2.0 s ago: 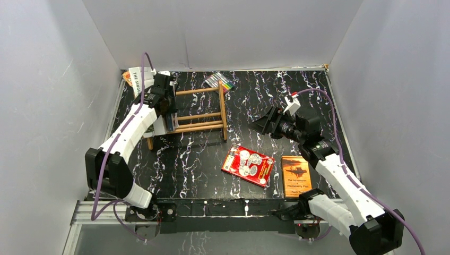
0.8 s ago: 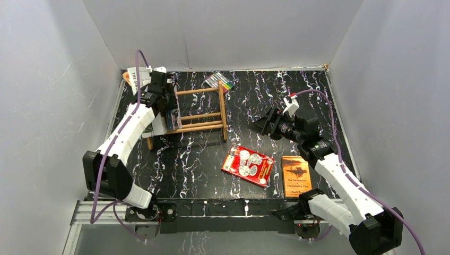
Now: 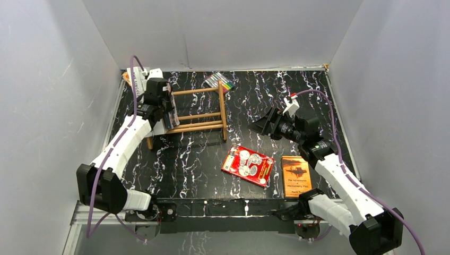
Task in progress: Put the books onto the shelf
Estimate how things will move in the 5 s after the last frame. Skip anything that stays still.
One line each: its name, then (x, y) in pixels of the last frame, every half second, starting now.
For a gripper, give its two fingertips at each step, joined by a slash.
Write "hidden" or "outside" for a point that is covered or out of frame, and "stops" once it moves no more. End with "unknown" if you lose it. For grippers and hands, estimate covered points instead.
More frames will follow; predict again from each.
robot's left gripper: (161, 104)/(166, 103) (162, 105)/(167, 104) (159, 102)/(169, 100) (155, 96)/(167, 93) (172, 104)/(190, 104) (193, 139)/(205, 135) (209, 159)/(223, 155) (222, 158)/(236, 157) (233, 148)/(245, 156) (239, 147)/(246, 160) (227, 150)/(239, 159)
robot's right gripper: (248, 125)/(258, 128) (248, 127)/(258, 130) (248, 127)/(258, 130) (248, 127)/(258, 130) (250, 133)/(263, 135) (253, 139)/(267, 141) (254, 149)/(267, 151) (262, 150)/(276, 153) (256, 157)/(269, 159) (266, 158)/(279, 162) (261, 169)/(272, 175)

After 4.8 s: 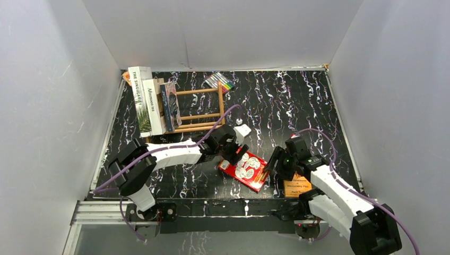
red book: (245, 169) (244, 168) (247, 166) (248, 165) (248, 165) (249, 164) (249, 164) (251, 161) (253, 157) (255, 153) (254, 152)
robot's left gripper: (231, 147)/(241, 158) (222, 159)/(235, 164) (226, 161)/(237, 164) (226, 161)/(237, 164) (226, 161)/(237, 164) (227, 161)/(236, 163) (227, 160)/(235, 162) (226, 158)/(234, 160) (226, 157)/(234, 159) (223, 144)/(235, 149) (238, 149)/(244, 167)
robot's right gripper: (264, 169)/(276, 175) (257, 166)/(266, 173) (257, 161)/(263, 166) (264, 157)/(273, 164) (269, 154)/(278, 161) (270, 164)/(277, 169) (269, 166)/(271, 168) (264, 162)/(269, 165) (268, 163)/(269, 164) (272, 154)/(272, 154) (270, 152)/(270, 152)

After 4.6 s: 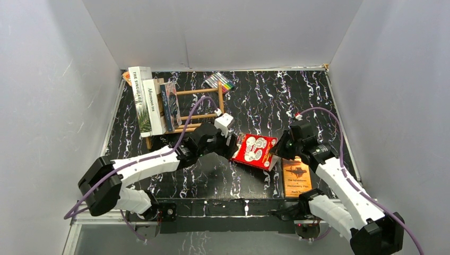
red book: (255, 151) (254, 152) (253, 152) (251, 152) (247, 151) (241, 143) (232, 123) (205, 114) (181, 105) (179, 105) (177, 106)
robot's left gripper: (226, 140)/(238, 148) (244, 155)/(249, 172) (253, 154)/(259, 168) (253, 155)/(256, 162) (247, 154)/(249, 157) (234, 142)/(237, 144) (226, 118)/(229, 120) (199, 109)/(203, 109) (176, 97)/(179, 96) (175, 97)/(178, 96) (171, 97)/(175, 97)
robot's right gripper: (272, 151)/(272, 151) (270, 152)/(270, 152) (269, 152)/(269, 152) (268, 152)/(268, 152) (267, 141)/(279, 147) (272, 124)/(287, 130) (267, 125)/(282, 128) (266, 127)/(280, 131) (265, 130)/(278, 134) stops

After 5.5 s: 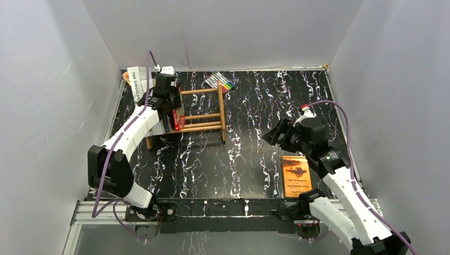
orange book: (297, 177) (297, 177) (297, 177) (297, 177) (297, 177) (297, 177) (297, 177) (295, 177) (285, 177) (281, 178) (281, 178)
robot's left gripper: (169, 102)/(176, 102) (168, 102)/(178, 101) (160, 94)/(176, 92) (181, 99)/(195, 96) (177, 110)/(192, 108) (187, 101)/(201, 103) (206, 112)/(218, 116) (231, 126)/(241, 134) (248, 126)/(258, 132) (258, 147)/(270, 153) (258, 160)/(272, 162)
robot's right gripper: (264, 136)/(277, 140) (263, 137)/(276, 142) (263, 138)/(276, 142) (263, 141)/(276, 146) (265, 142)/(279, 148) (280, 140)/(296, 147) (294, 147)/(311, 159) (305, 156)/(316, 172) (290, 159)/(297, 175) (295, 159)/(304, 175) (295, 160)/(305, 176)

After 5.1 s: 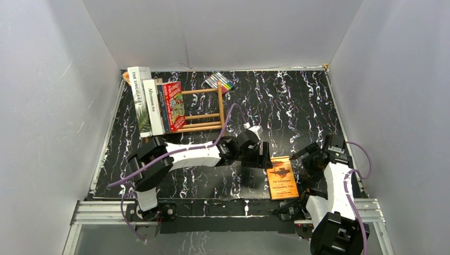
orange book: (281, 178) (280, 178) (267, 175) (267, 175) (267, 175) (267, 175) (266, 174) (265, 174) (265, 173) (264, 173) (264, 169)
robot's left gripper: (258, 165)/(272, 167) (253, 173)/(264, 172) (251, 172)/(260, 170) (249, 168)/(254, 166) (255, 169)/(260, 168) (253, 172)/(257, 171) (252, 170)/(256, 169) (252, 170)/(255, 169) (251, 170)/(255, 169) (251, 170)/(255, 169) (241, 166)/(254, 163)
robot's right gripper: (291, 159)/(301, 176) (284, 165)/(293, 180) (273, 165)/(280, 179) (274, 163)/(282, 171) (272, 170)/(283, 176) (269, 168)/(278, 173) (263, 162)/(271, 167) (267, 167)/(275, 171) (271, 168)/(275, 170) (267, 169)/(271, 172) (271, 166)/(271, 166)

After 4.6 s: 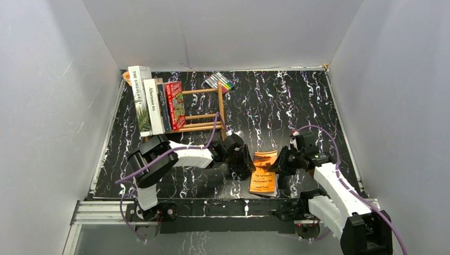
orange book: (264, 173) (264, 168) (256, 151) (254, 150) (251, 149) (240, 145) (223, 117) (195, 103) (189, 103) (184, 104) (181, 104)
robot's left gripper: (250, 169)/(255, 168) (240, 162)/(255, 159) (231, 156)/(244, 154) (243, 148)/(250, 147) (247, 148)/(250, 147) (237, 144)/(240, 143) (222, 115)/(226, 115) (191, 102)/(196, 101) (181, 98)/(186, 97) (178, 98)/(182, 98) (178, 104)/(182, 104)
robot's right gripper: (269, 170)/(271, 171) (270, 165)/(270, 165) (262, 149)/(262, 149) (258, 147)/(258, 147) (257, 146)/(258, 146) (264, 141)/(271, 143) (268, 143)/(277, 145) (269, 145)/(277, 147) (268, 148)/(276, 150) stops

